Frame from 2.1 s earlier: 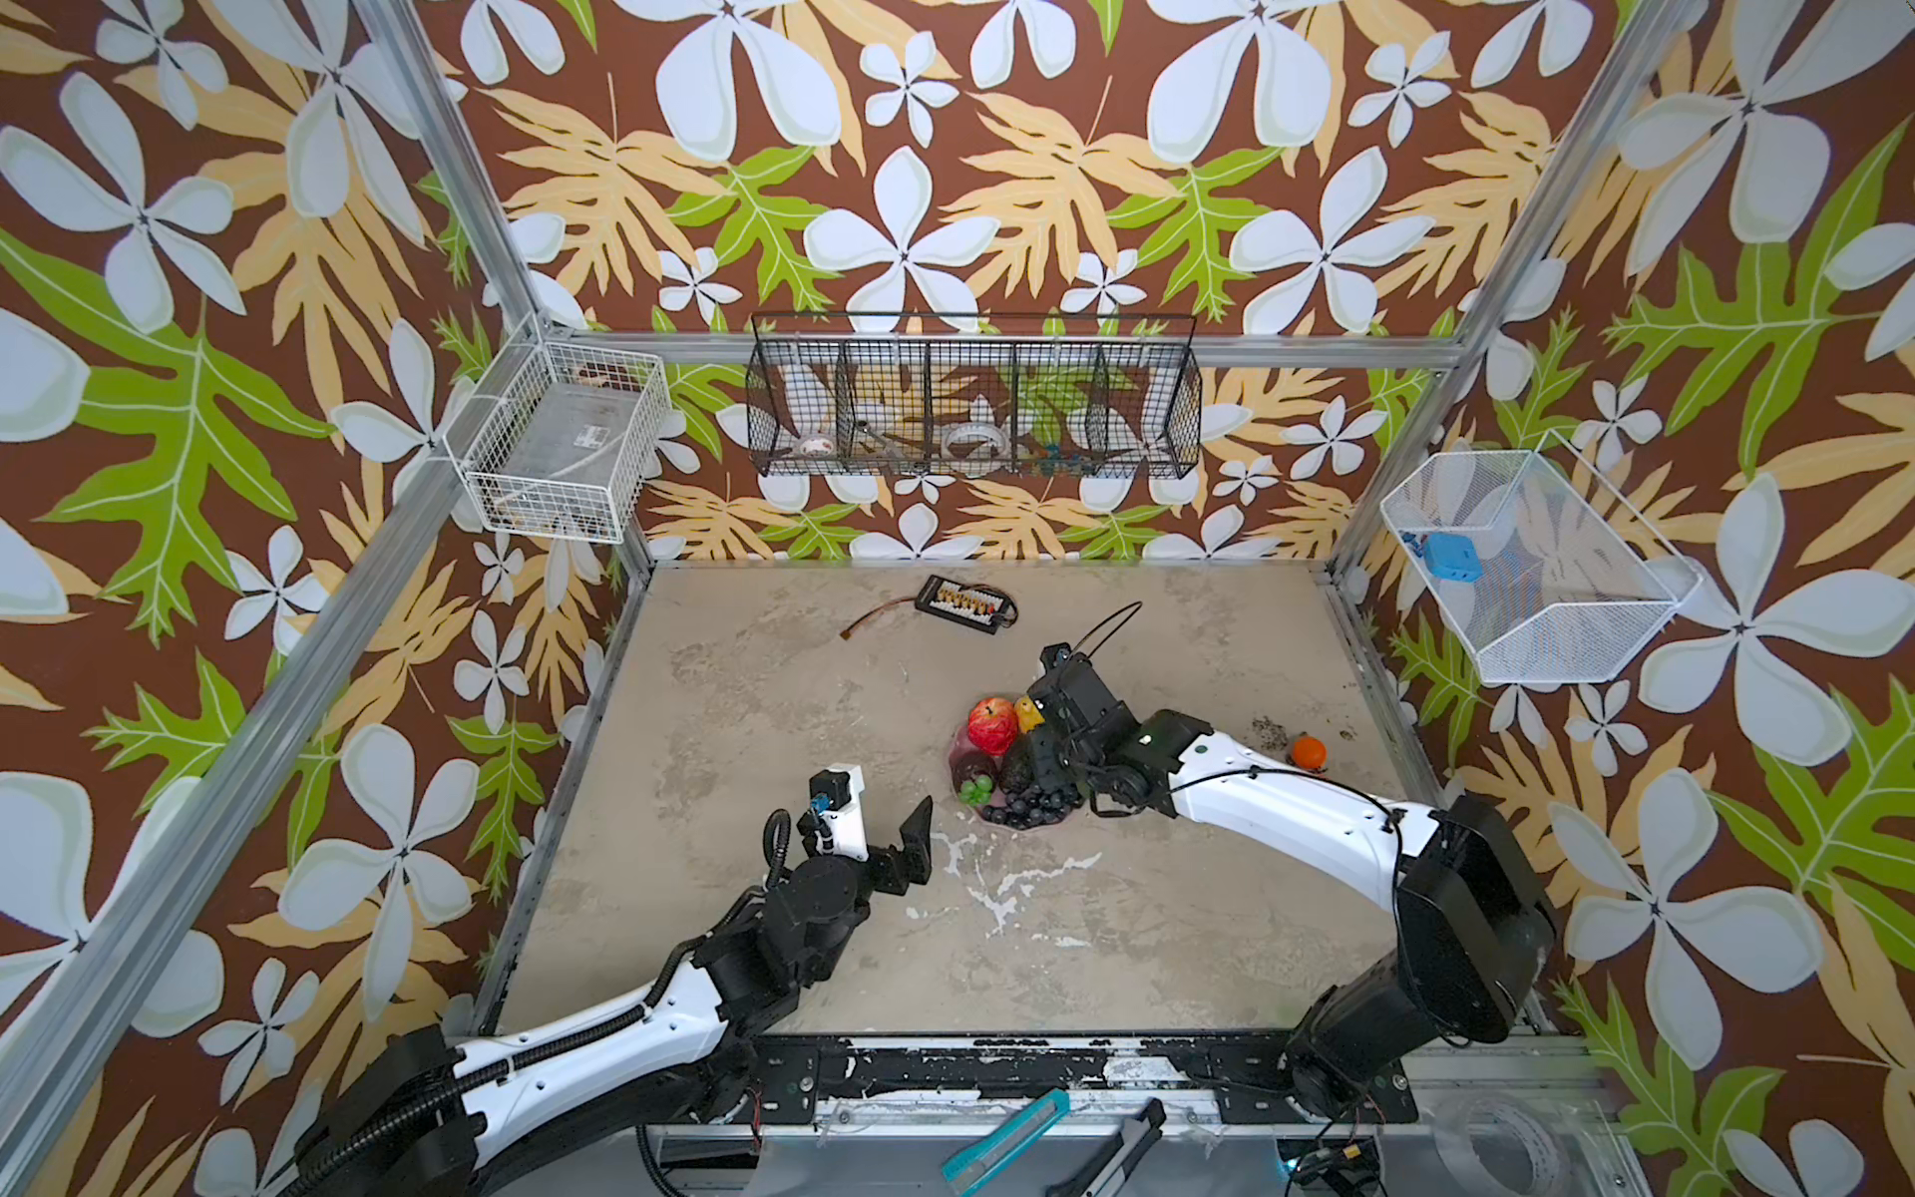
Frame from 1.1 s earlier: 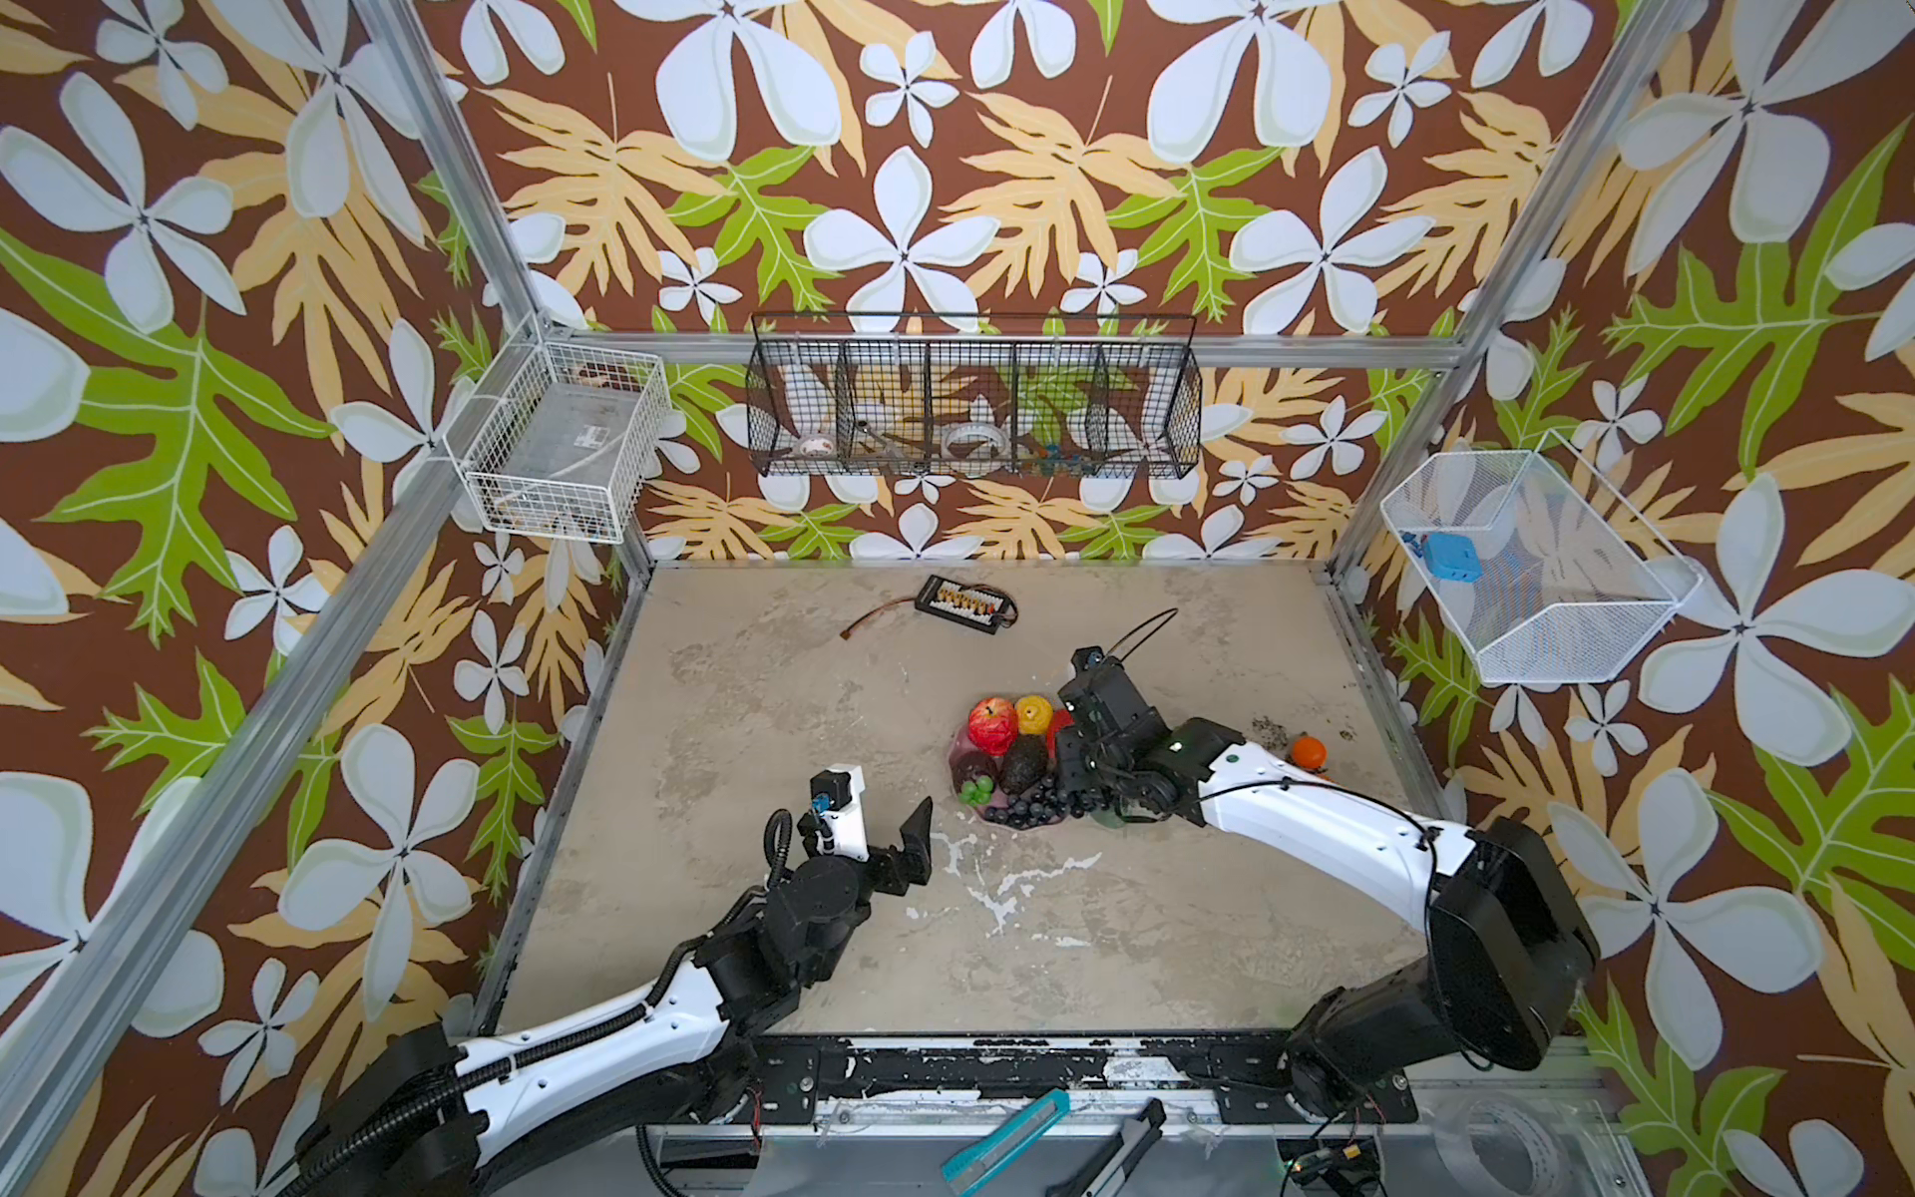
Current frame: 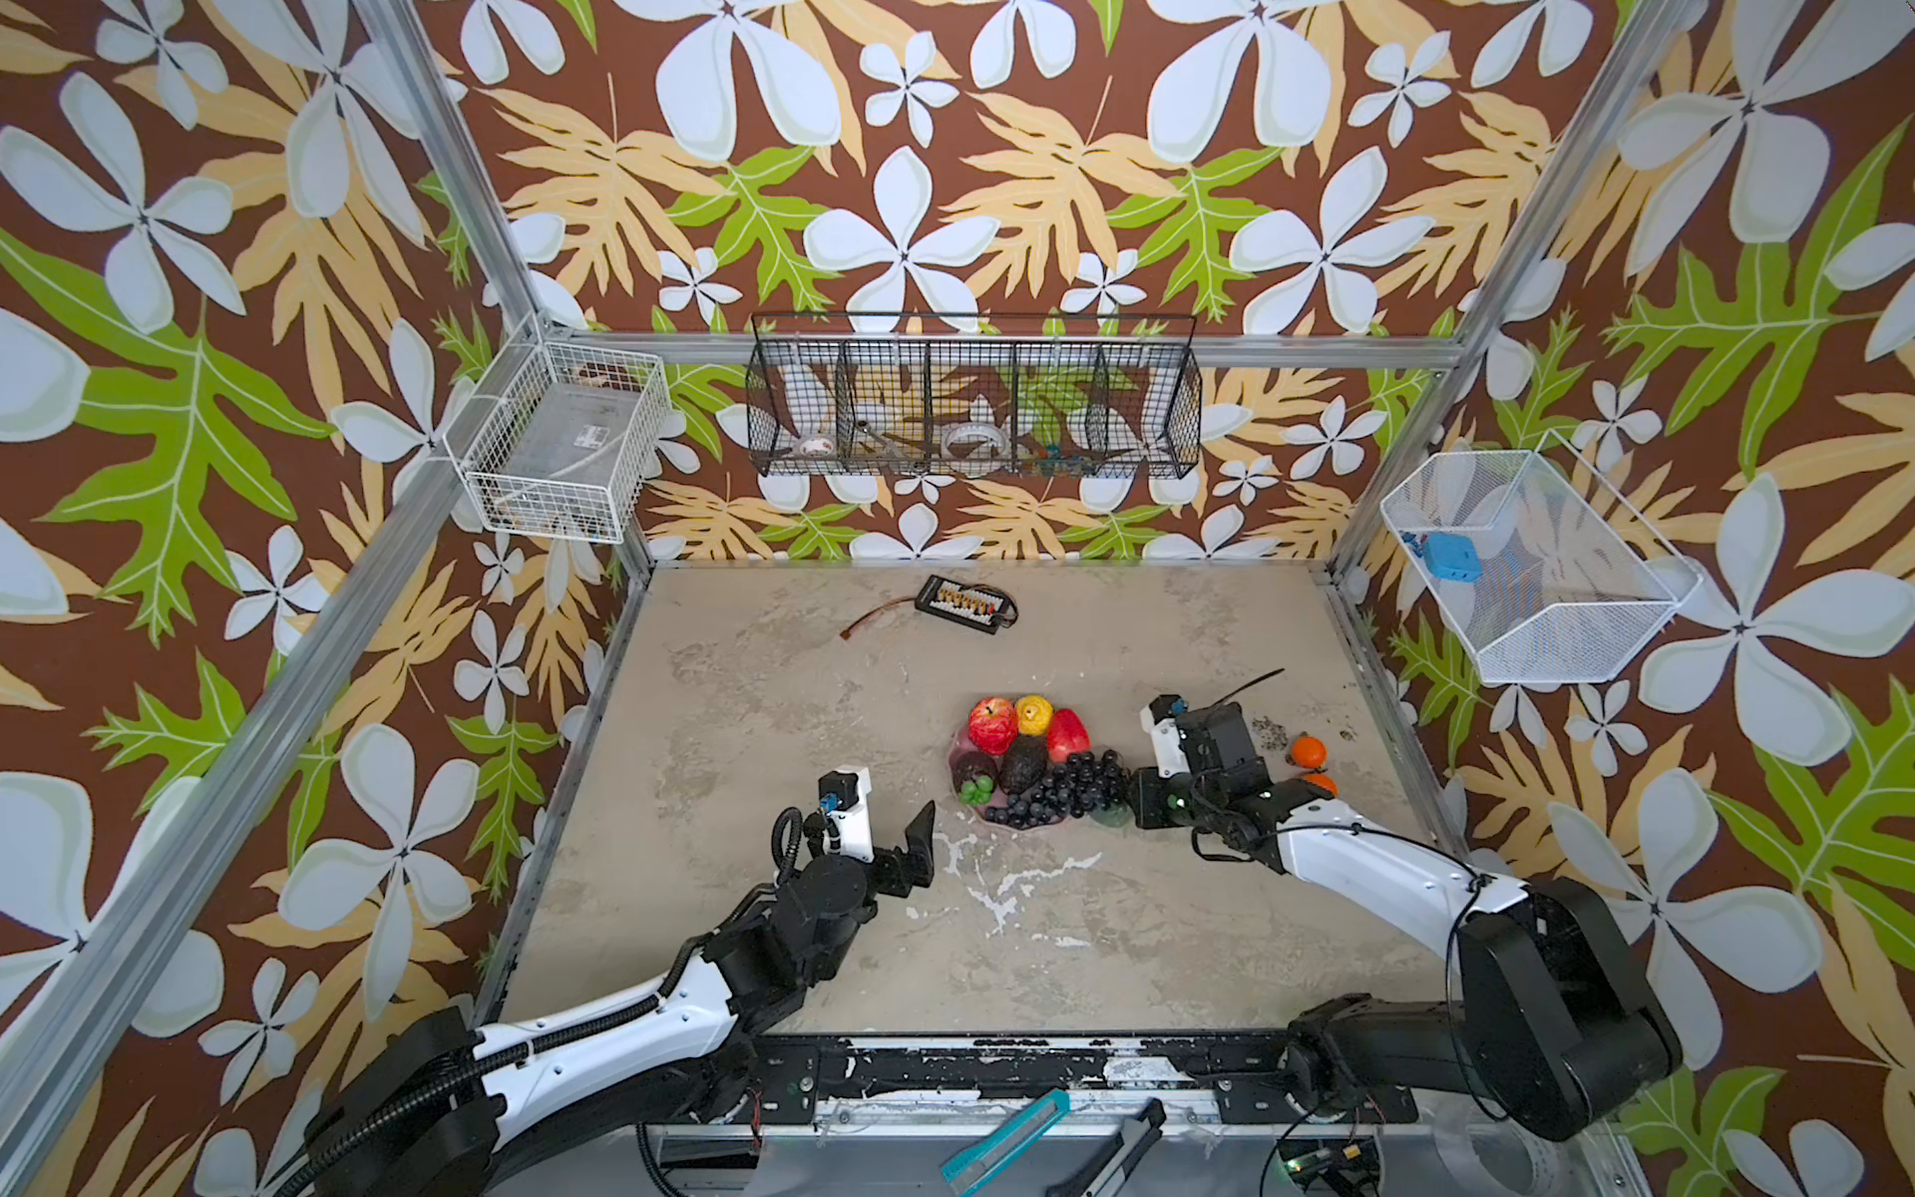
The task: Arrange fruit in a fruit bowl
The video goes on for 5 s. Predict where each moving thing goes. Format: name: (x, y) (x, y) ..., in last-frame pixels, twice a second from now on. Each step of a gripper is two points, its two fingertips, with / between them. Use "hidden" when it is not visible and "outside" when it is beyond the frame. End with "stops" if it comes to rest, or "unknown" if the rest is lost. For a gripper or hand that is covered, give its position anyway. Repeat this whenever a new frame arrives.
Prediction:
green grape leaf: (1110, 811) (1110, 812) (1110, 813) (1110, 814) hidden hidden hidden (1140, 818) stops
robot's right gripper: (1121, 792)/(1133, 791) (1121, 790)/(1128, 790) (1121, 796)/(1125, 795) (1120, 802)/(1125, 801) (1108, 785)/(1110, 785) (1088, 765)/(1089, 764) (1061, 755)/(1063, 755) (1063, 763)/(1064, 762) (1064, 753)/(1083, 746) (1108, 731)/(1143, 725) (1227, 720)/(1269, 732)

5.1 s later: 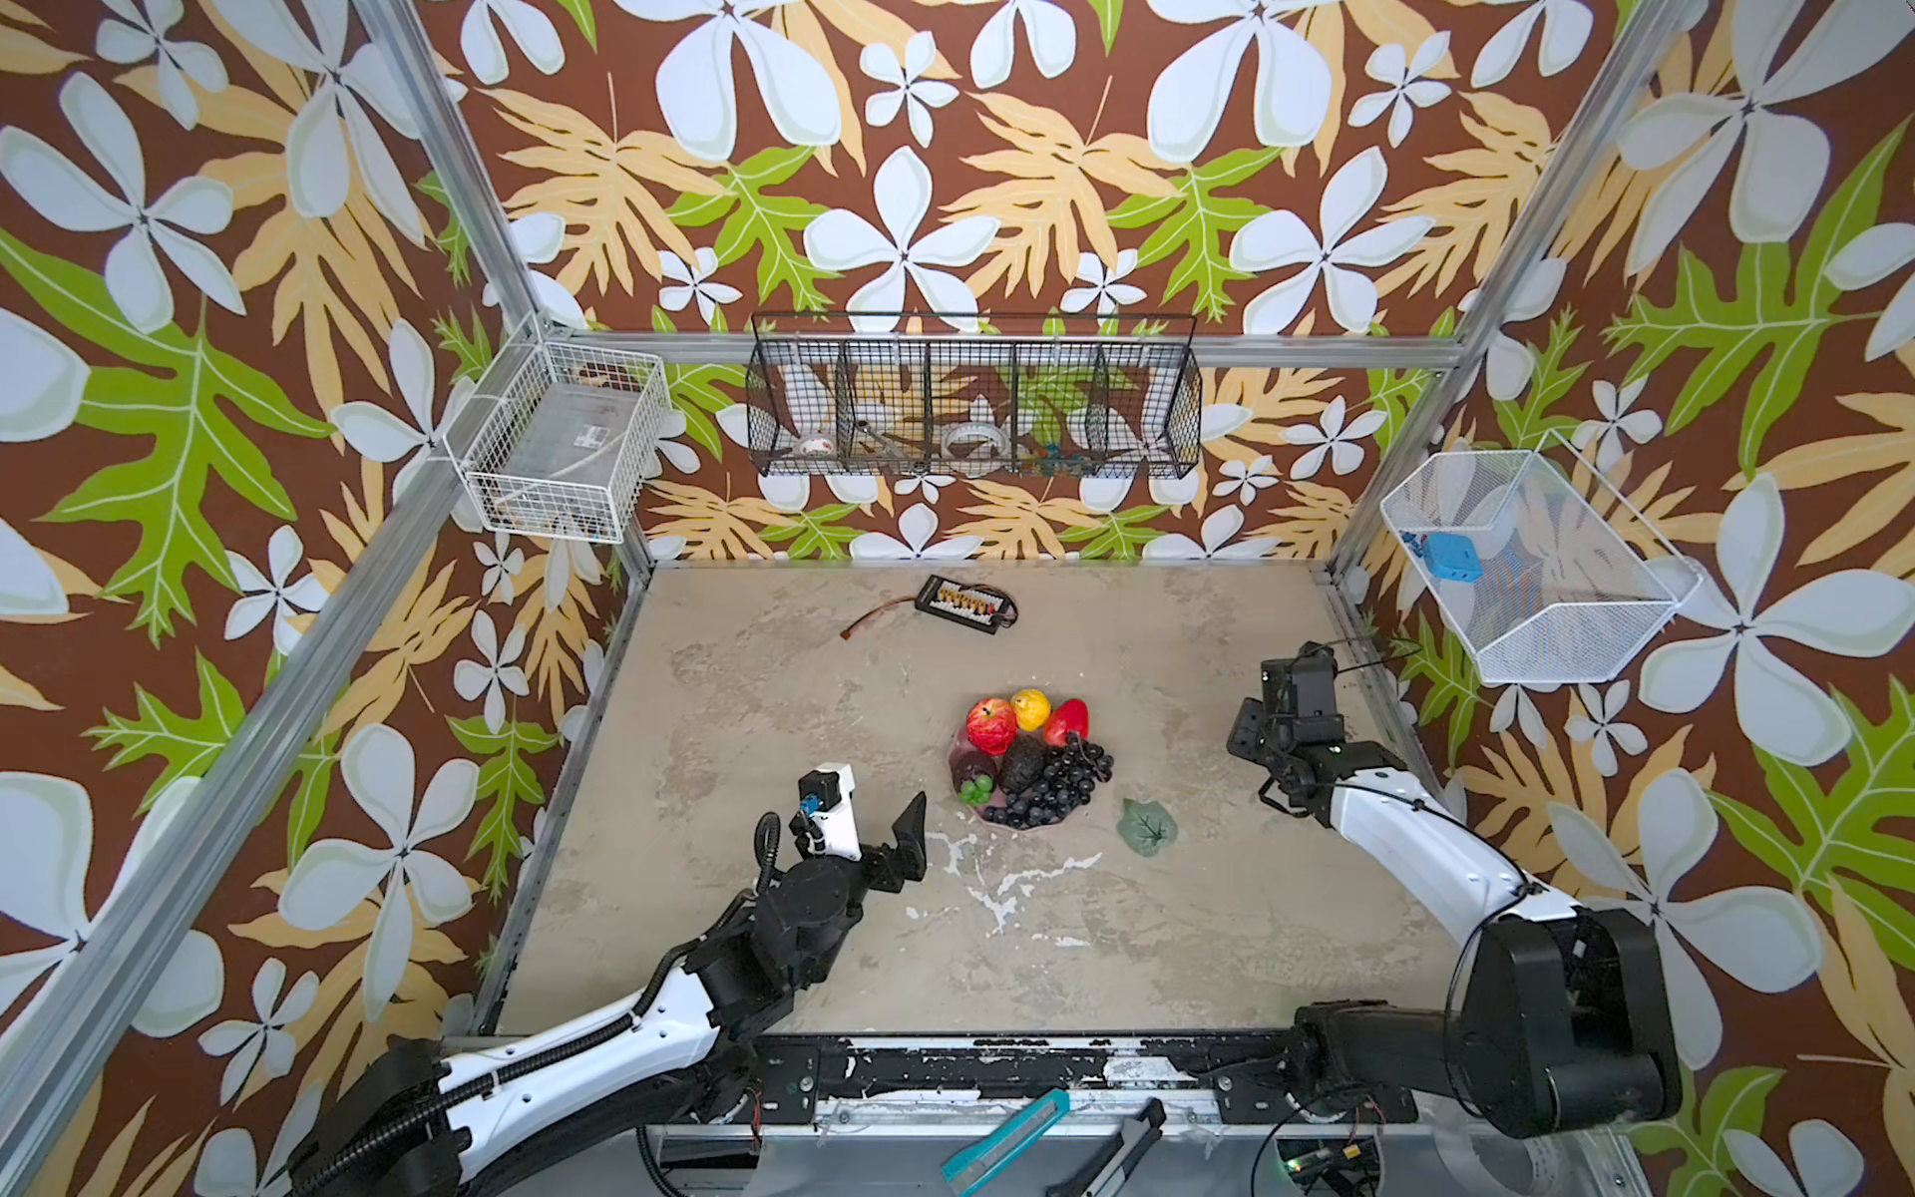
small orange: hidden hidden hidden hidden (1248, 733) (1247, 733) (1245, 734) (1248, 739) (1249, 740) (1217, 723) (1080, 685)
robot's right gripper: (1245, 720)/(1287, 735) (1300, 734)/(1354, 765) (1254, 744)/(1296, 766) (1240, 730)/(1278, 747) (1272, 755)/(1302, 774) (1269, 738)/(1290, 753) (1262, 735)/(1279, 747) (1269, 729)/(1280, 737) (1275, 735)/(1276, 736) (1243, 698)/(1245, 699) (1094, 697)/(1096, 696)

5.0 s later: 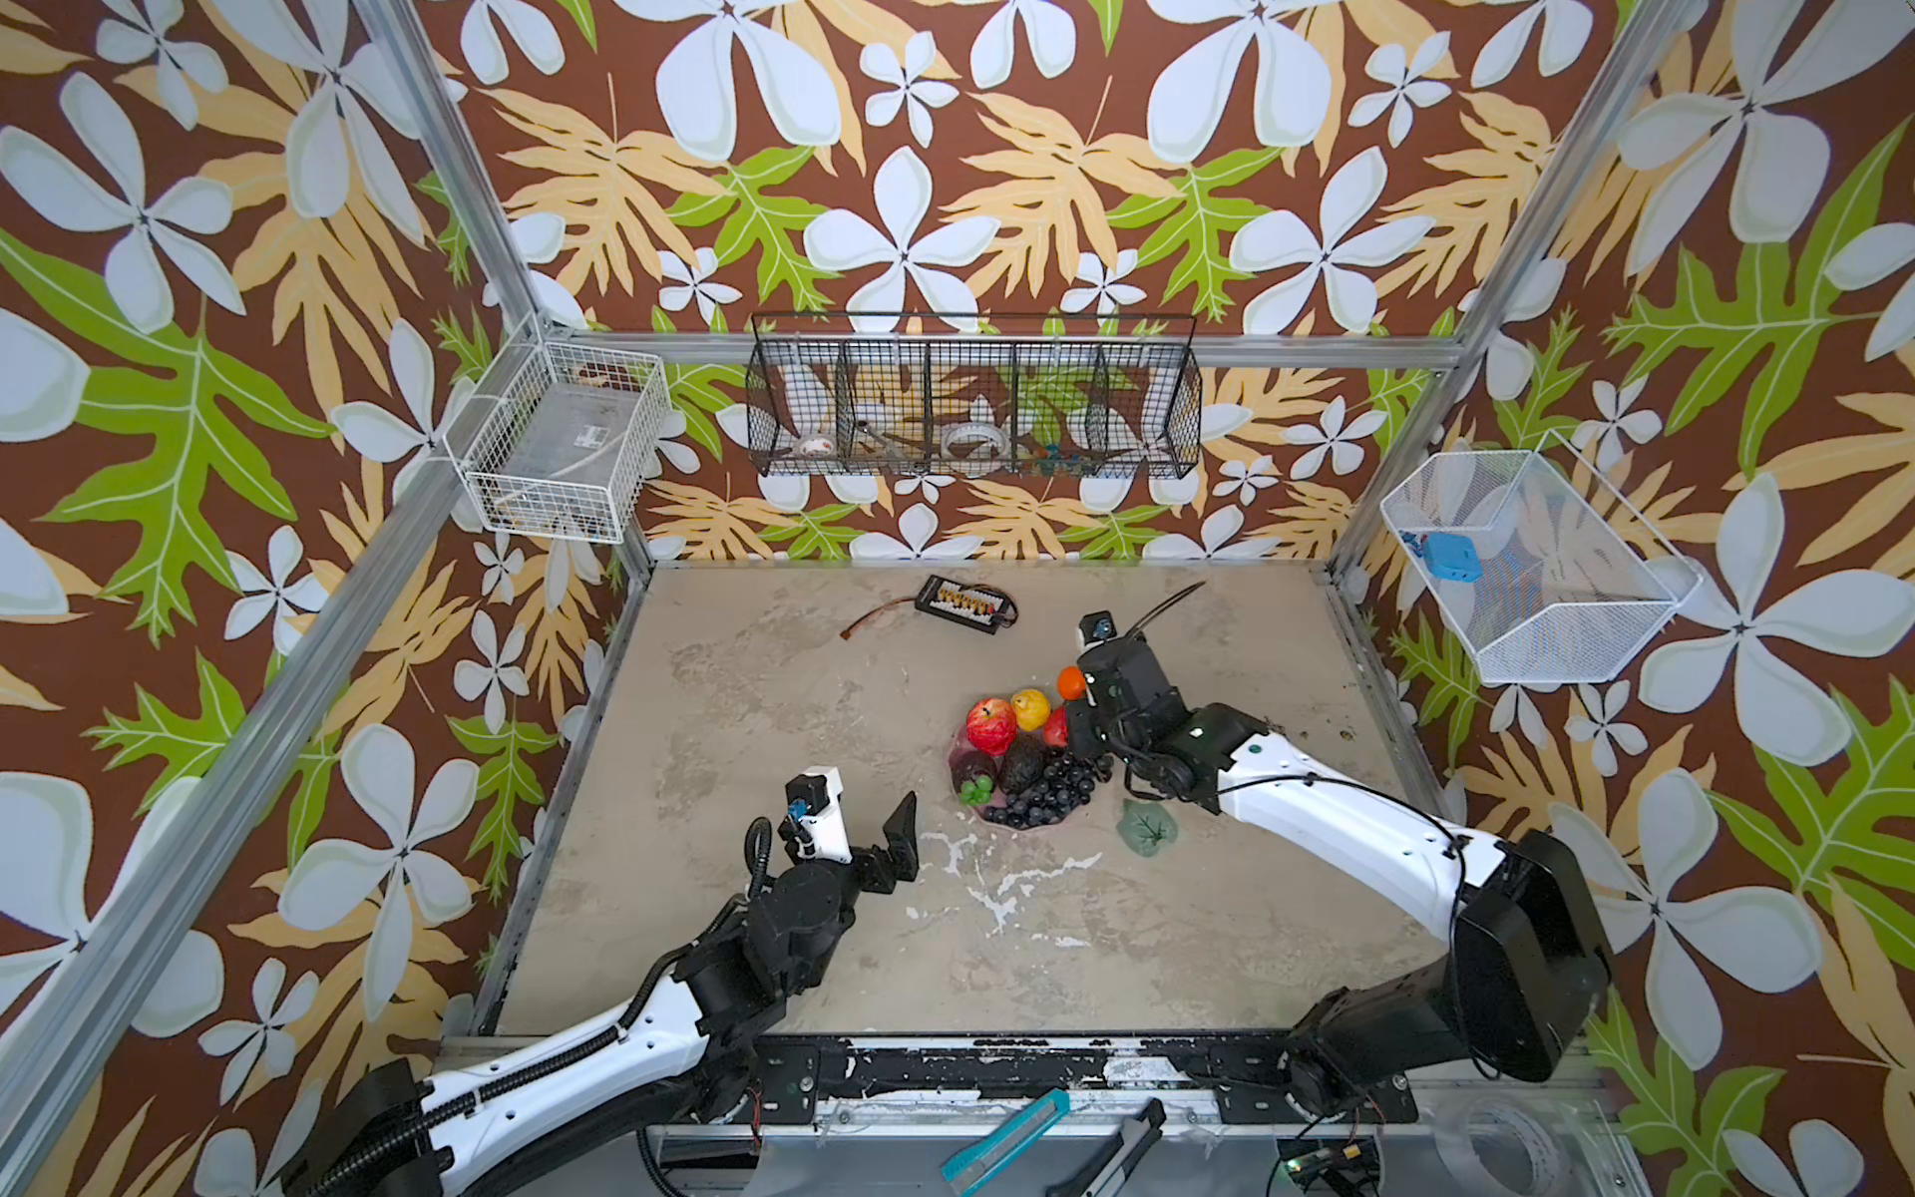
small orange: (1071, 682) hidden hidden hidden hidden hidden (1047, 748) stops
robot's left gripper: (839, 791)/(912, 796) (836, 791)/(909, 795) (836, 791)/(909, 795) (835, 791)/(908, 795) (811, 768)/(890, 760) (714, 736)/(795, 702) (702, 732)/(784, 710) (687, 753)/(765, 732) stops
robot's right gripper: (1088, 700)/(1089, 699) (1035, 721)/(1037, 720) (1038, 732)/(1040, 731) (1030, 722)/(1055, 711) (1170, 653)/(1235, 652) (1253, 692)/(1322, 709) (1246, 712)/(1314, 726) (1245, 727)/(1314, 740) (1227, 725)/(1304, 734) stops

